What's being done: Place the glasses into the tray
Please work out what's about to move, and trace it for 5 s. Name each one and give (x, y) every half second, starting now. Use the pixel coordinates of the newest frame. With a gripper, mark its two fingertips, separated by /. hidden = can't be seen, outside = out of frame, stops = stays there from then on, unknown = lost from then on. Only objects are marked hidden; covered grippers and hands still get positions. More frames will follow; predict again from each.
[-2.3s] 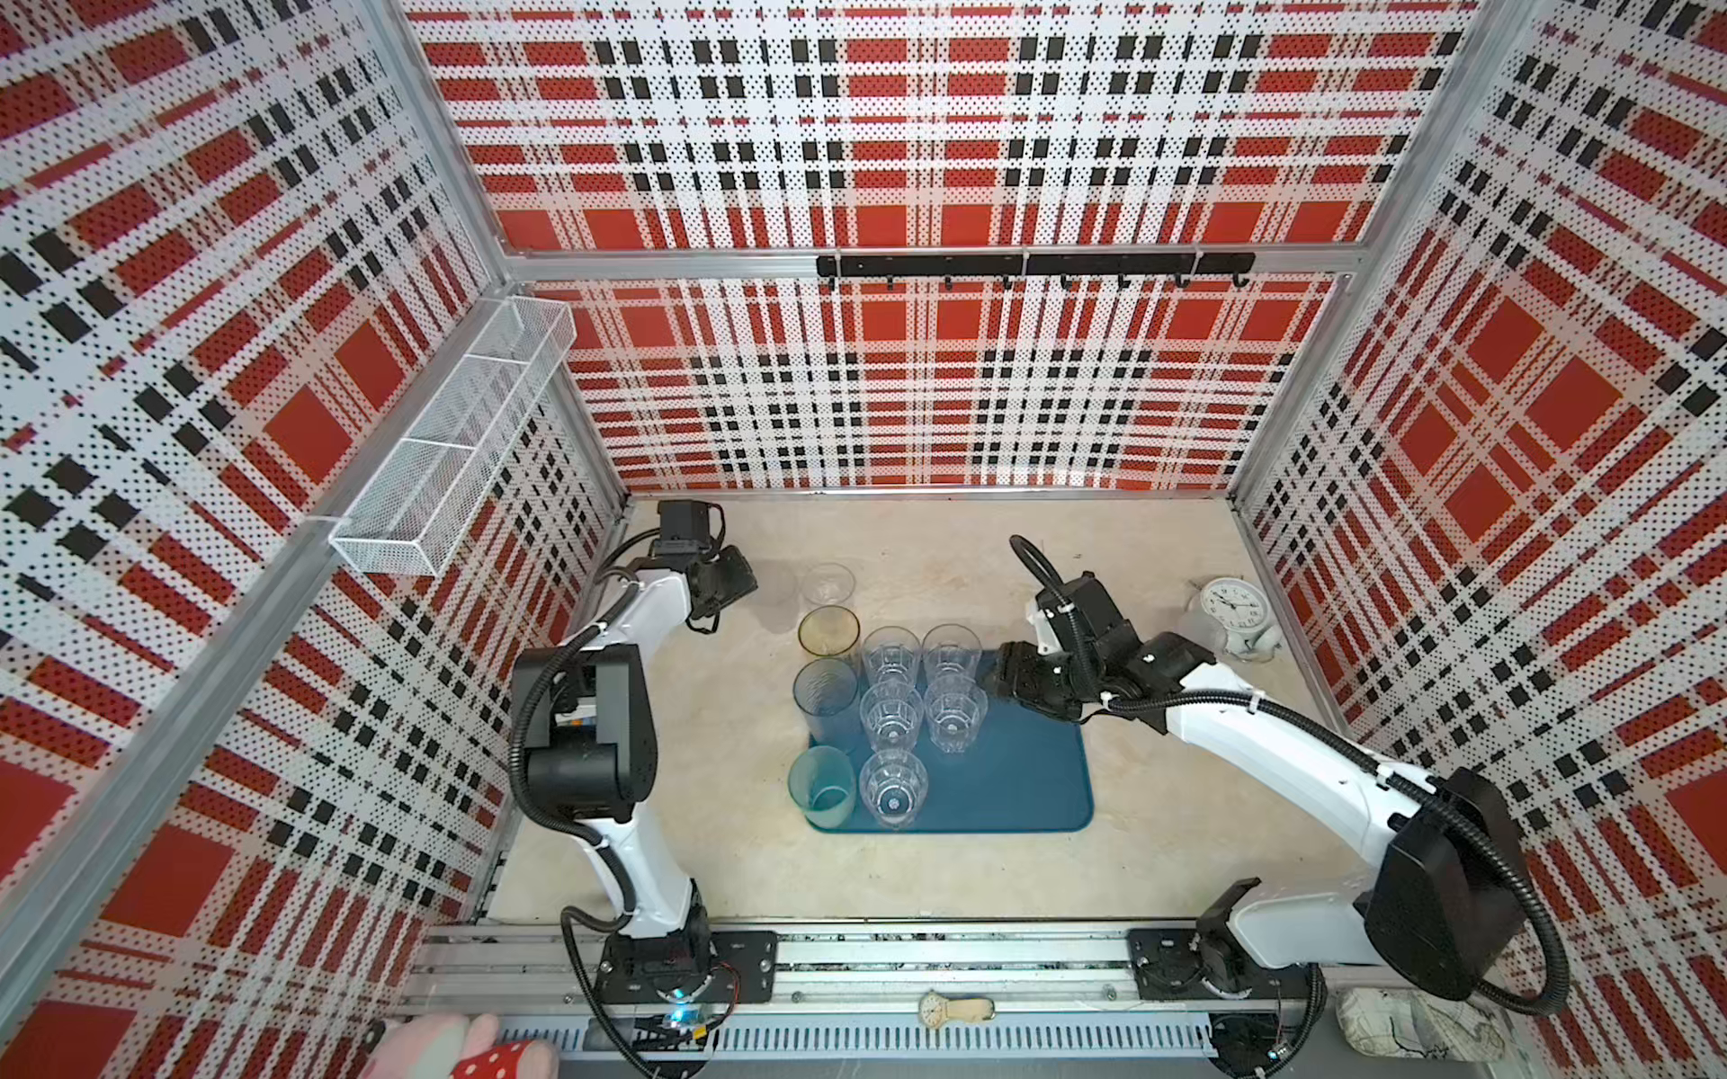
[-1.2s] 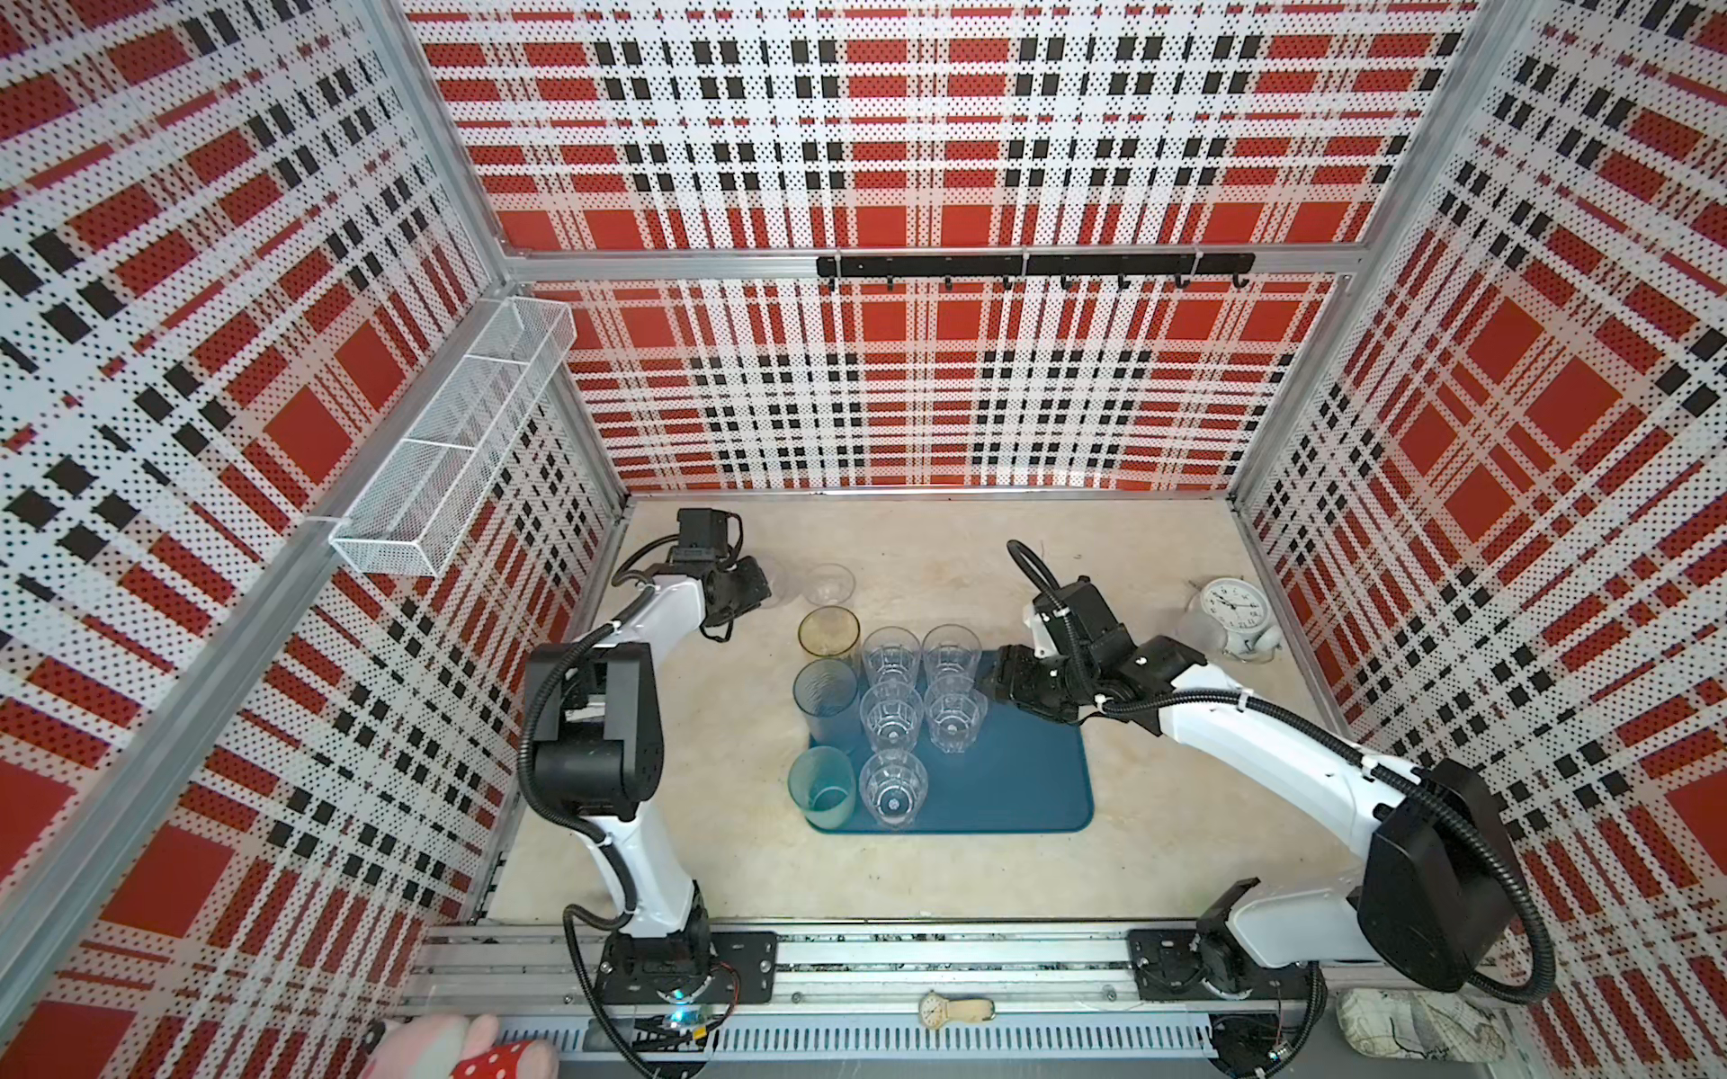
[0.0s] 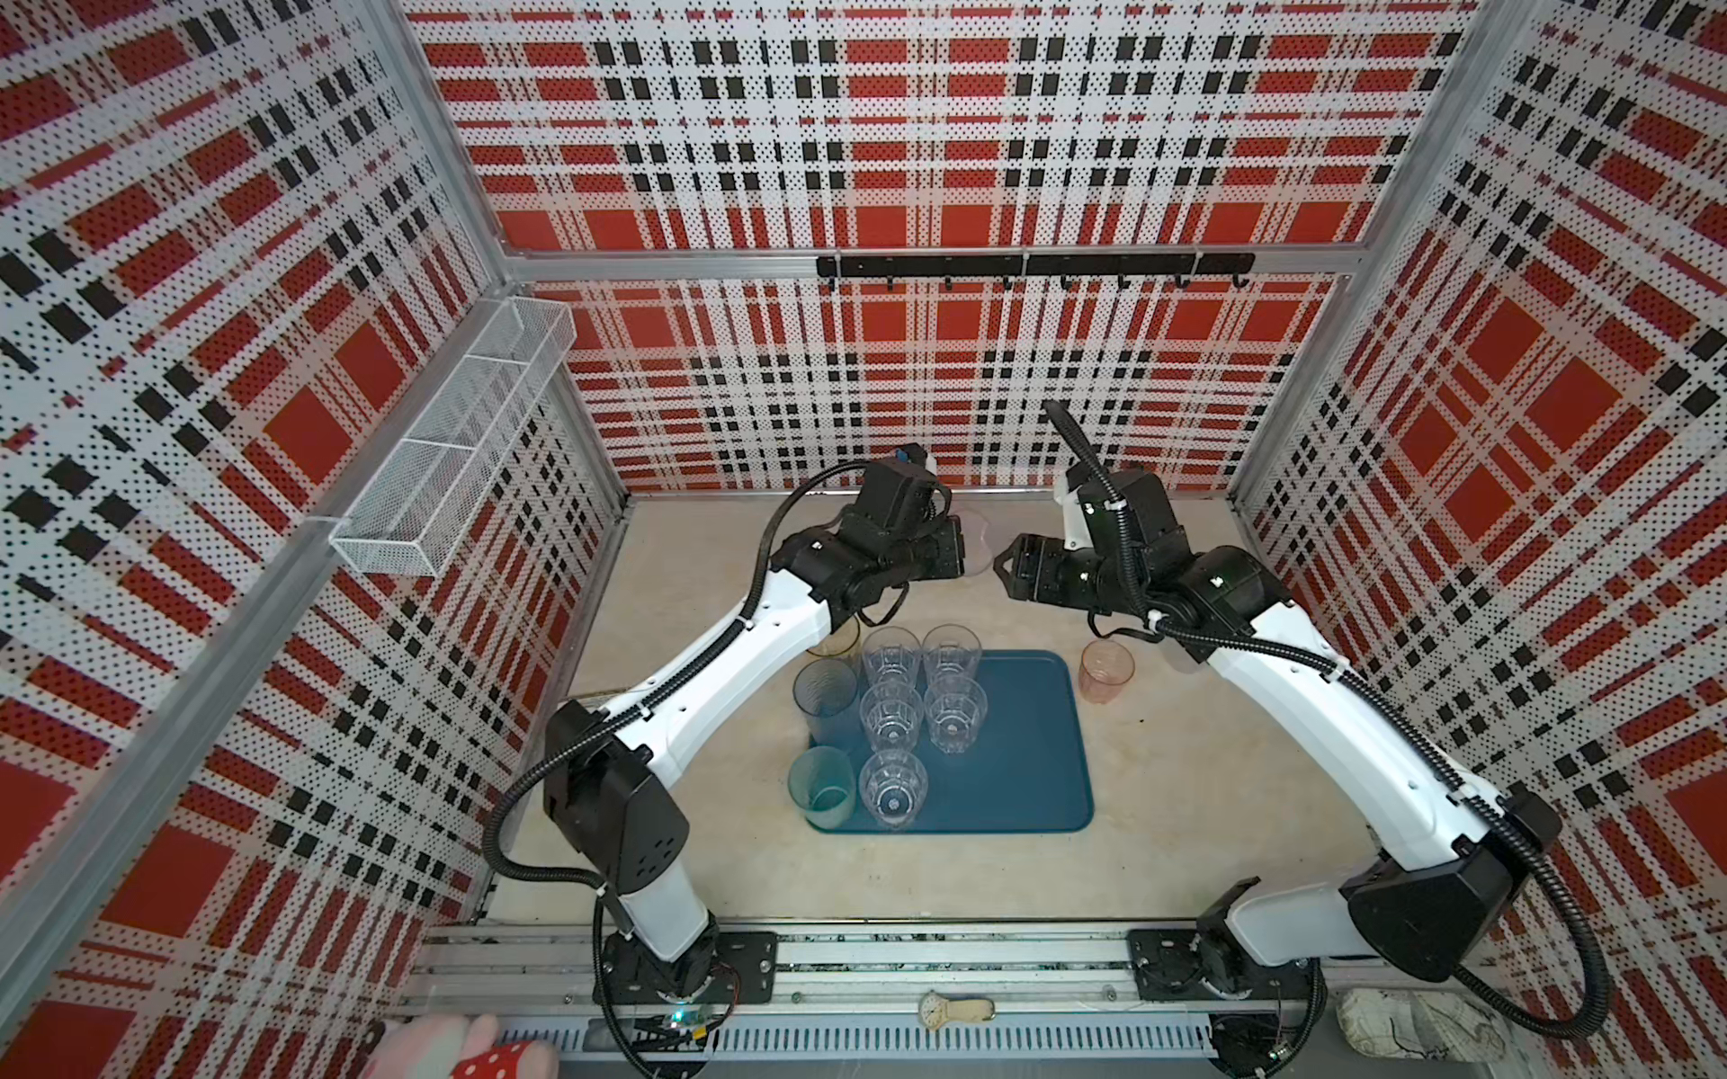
frosted tall cup: (963, 542) (975, 560) (988, 579) (997, 605) (1007, 655) (1017, 704) (1008, 750) (971, 790) (963, 785) stops
robot's left gripper: (956, 544)/(961, 544) (961, 566)/(965, 566) (972, 578)/(976, 578) (974, 593)/(983, 592) (964, 572)/(990, 569) (863, 529)/(894, 524) (779, 519)/(811, 509) stops
robot's right gripper: (997, 563)/(1045, 572) (999, 556)/(1047, 563) (988, 566)/(1028, 565) (1010, 579)/(1026, 577) (1040, 613)/(1044, 613) (1058, 647)/(1061, 647) (1042, 768)/(1045, 767) (996, 782)/(999, 781) (986, 780)/(993, 778) (965, 783)/(981, 780) (974, 708)/(1014, 707)

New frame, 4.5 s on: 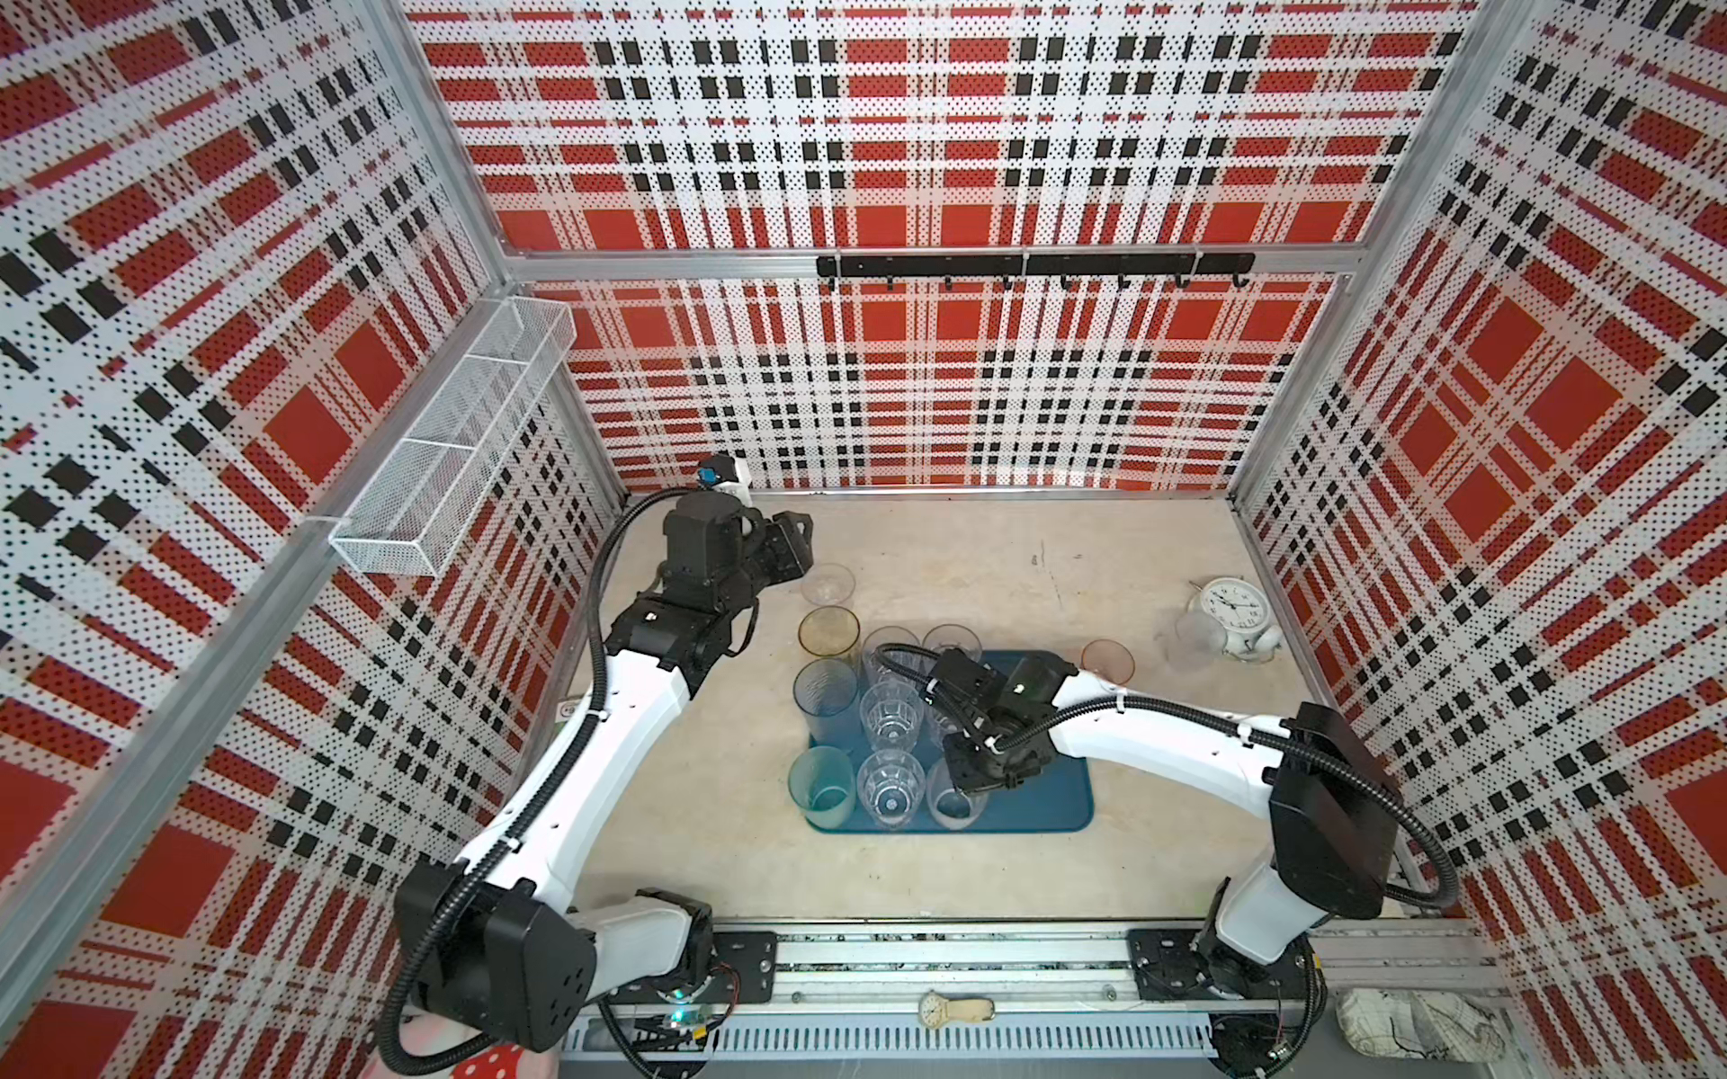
robot's left gripper: (778, 530)/(810, 521) (780, 528)/(812, 519) (956, 559)/(1002, 568) (979, 585)/(1026, 604) (977, 575)/(1024, 593) (953, 576)/(1000, 592) (917, 562)/(964, 574) (943, 581)/(988, 598) (891, 557)/(938, 568) (779, 526)/(828, 523) (786, 527)/(834, 523)
robot's right gripper: (965, 783)/(981, 780) (974, 708)/(1014, 707) (1153, 632)/(1193, 650) (1137, 661)/(1171, 679) (1119, 670)/(1148, 685) (1117, 669)/(1132, 675) (1157, 632)/(1191, 647) (1209, 623)/(1243, 649) (1194, 656)/(1218, 676) (1197, 666)/(1203, 671) (1196, 604)/(1200, 605)

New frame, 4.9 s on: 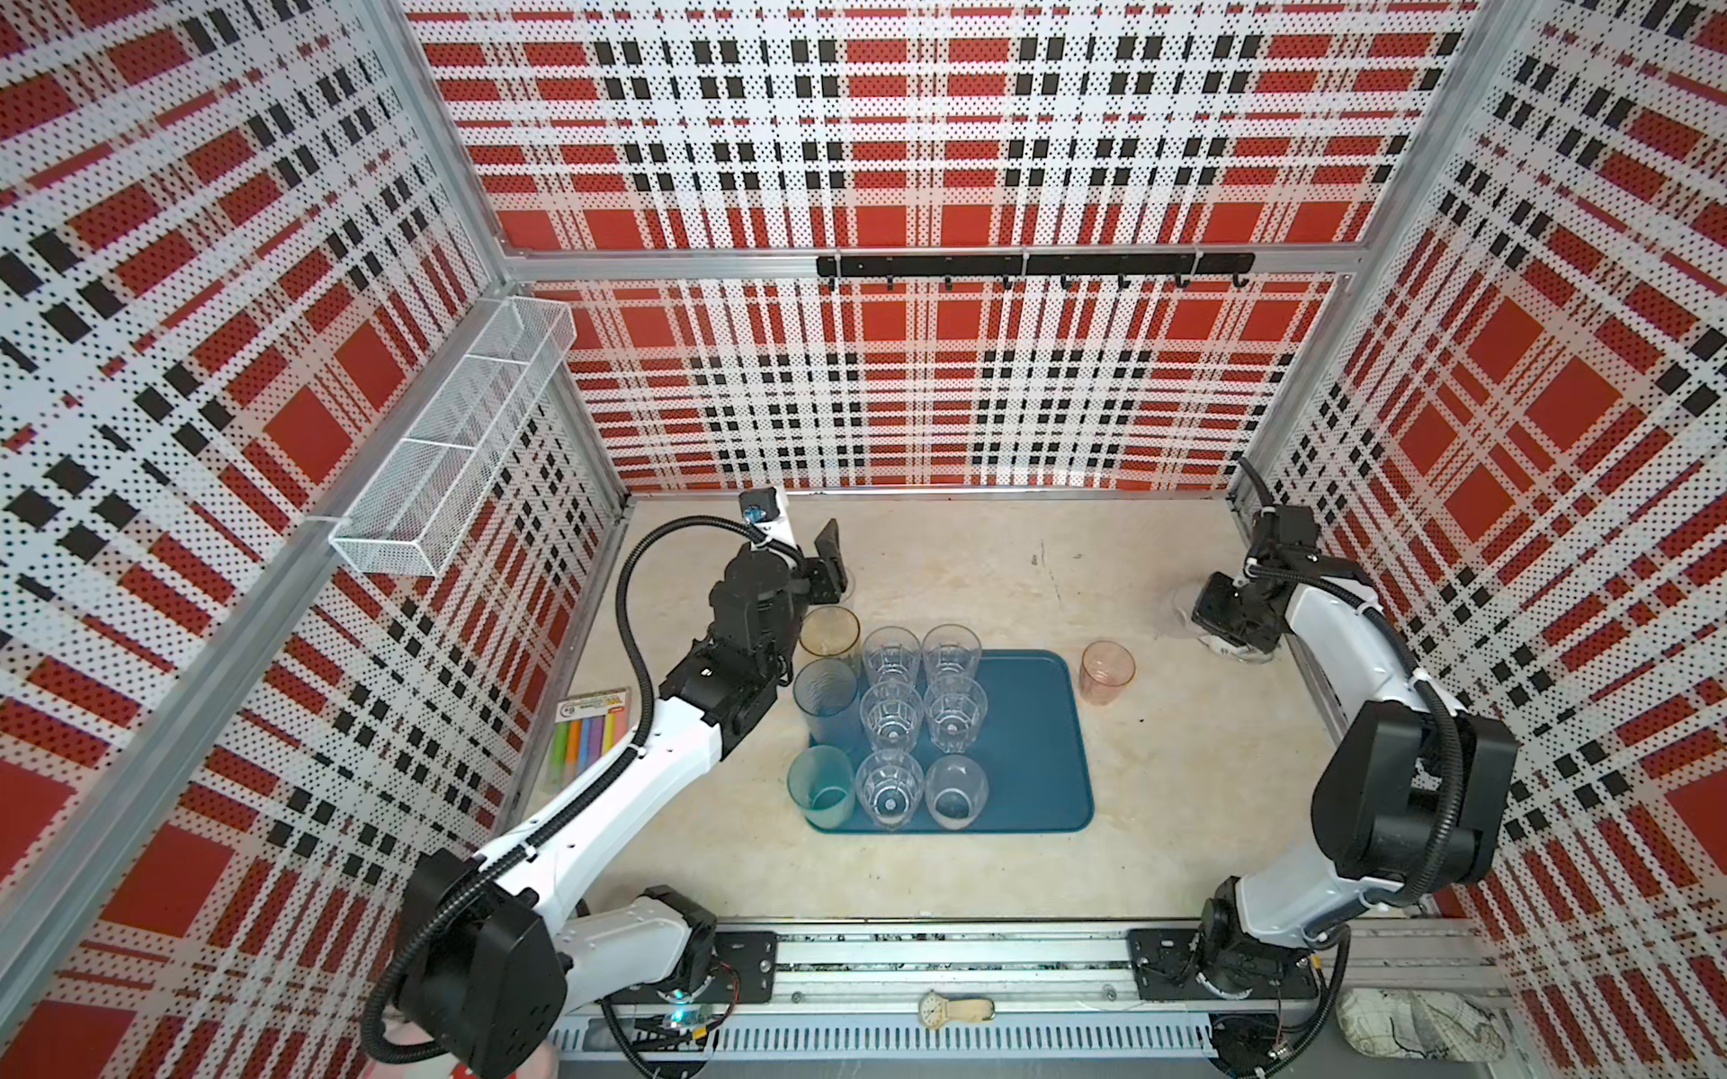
frosted small cup: (1195, 610) (1116, 635) (1036, 661) (1018, 668) stops
pink glass: (1104, 669) (1104, 669) (1104, 669) (1104, 669) (1104, 669) (1104, 669) (1104, 669) (1099, 668) (1092, 667) (1059, 689) (1020, 717)
robot's left gripper: (785, 528)/(833, 524) (787, 531)/(835, 528) (794, 534)/(841, 530) (808, 539)/(854, 537) (813, 540)/(860, 539) (931, 578)/(977, 595) (962, 602)/(1007, 623) (941, 595)/(987, 614) (879, 564)/(928, 575) (847, 554)/(897, 560) (840, 559)/(890, 565)
robot's right gripper: (1204, 623)/(1208, 625) (1086, 596)/(1091, 595) (1042, 660)/(1046, 659) (1034, 671)/(1038, 670) (1023, 659)/(1048, 655) (1155, 639)/(1188, 654) (1136, 667)/(1168, 684) (1110, 677)/(1131, 687) (1120, 668)/(1123, 669) (1081, 715)/(1084, 714) (1040, 714)/(1044, 713)

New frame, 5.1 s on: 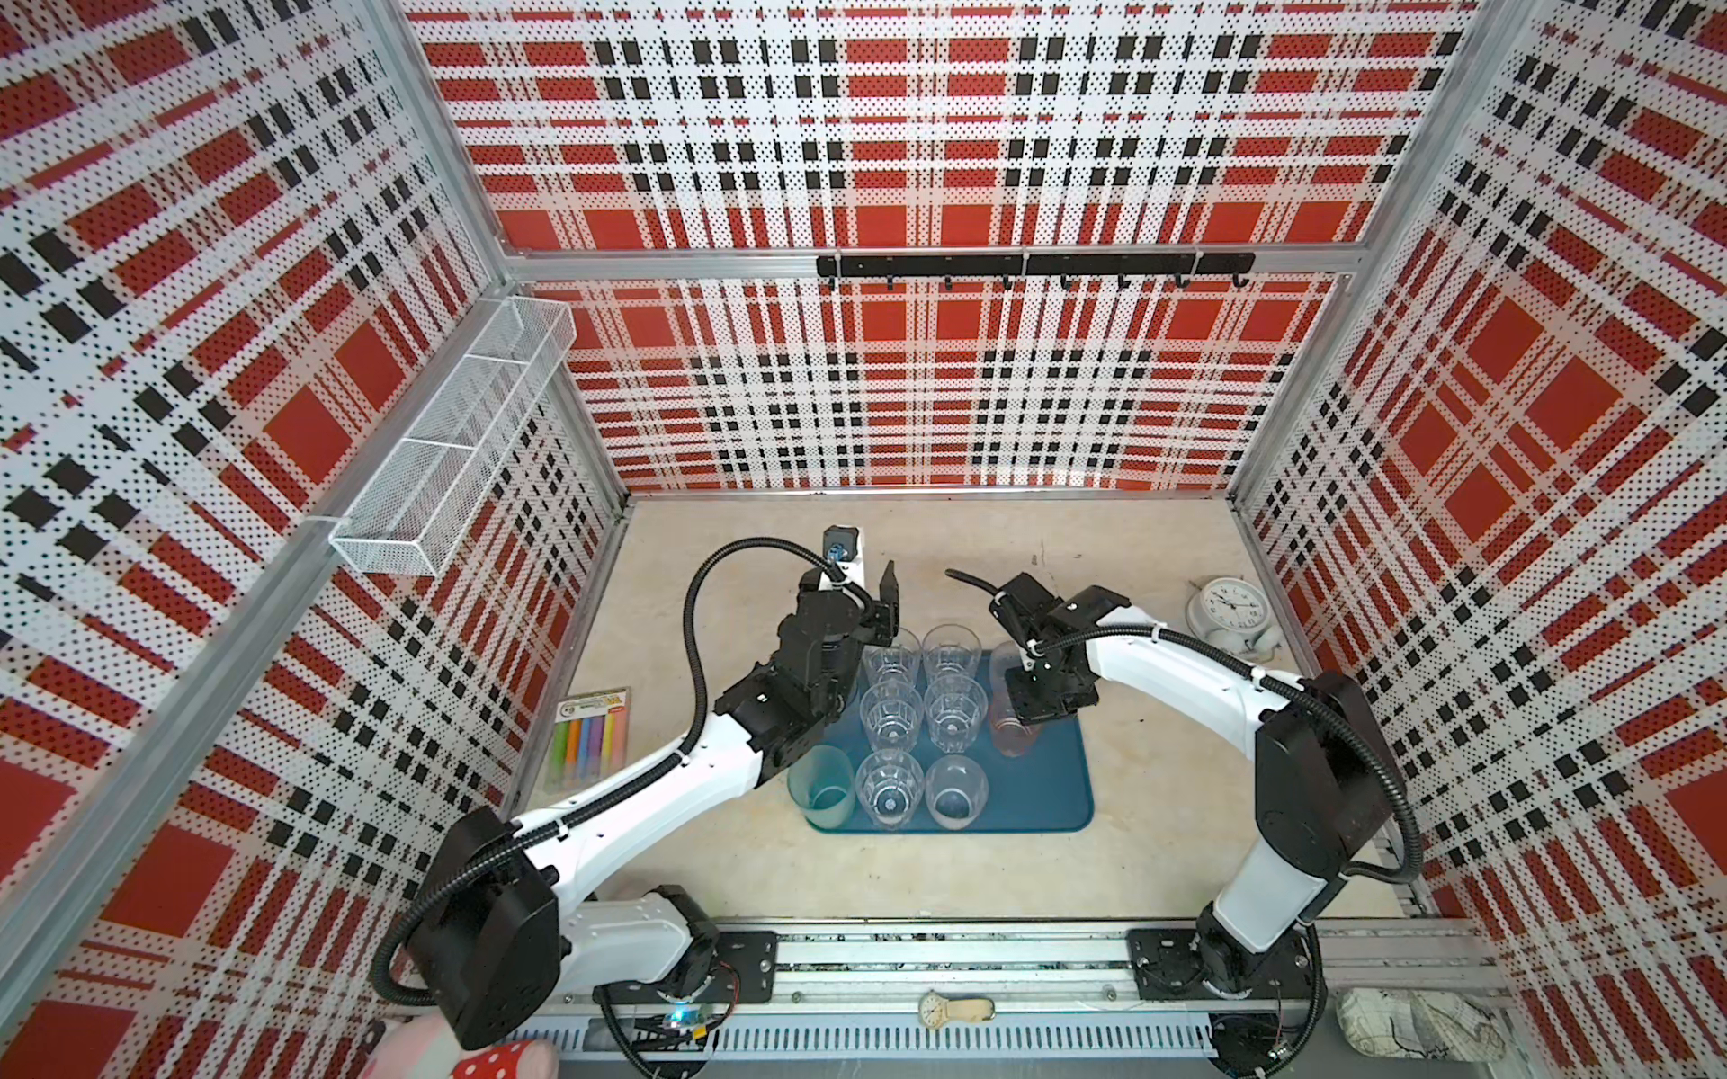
robot's left gripper: (840, 560)/(890, 565) (840, 560)/(890, 565) (796, 548)/(844, 547) (683, 533)/(732, 515) (625, 596)/(670, 570) (657, 609)/(706, 588) (643, 650)/(690, 628) (640, 652)/(688, 630) (640, 651)/(698, 627) stops
robot's right gripper: (1036, 715)/(1041, 714) (1028, 718)/(1049, 714) (1030, 662)/(1068, 655) (1135, 564)/(1180, 576) (1206, 576)/(1247, 600) (1192, 612)/(1240, 635) (1197, 627)/(1248, 645) (1173, 632)/(1224, 645) (1159, 631)/(1219, 644) stops

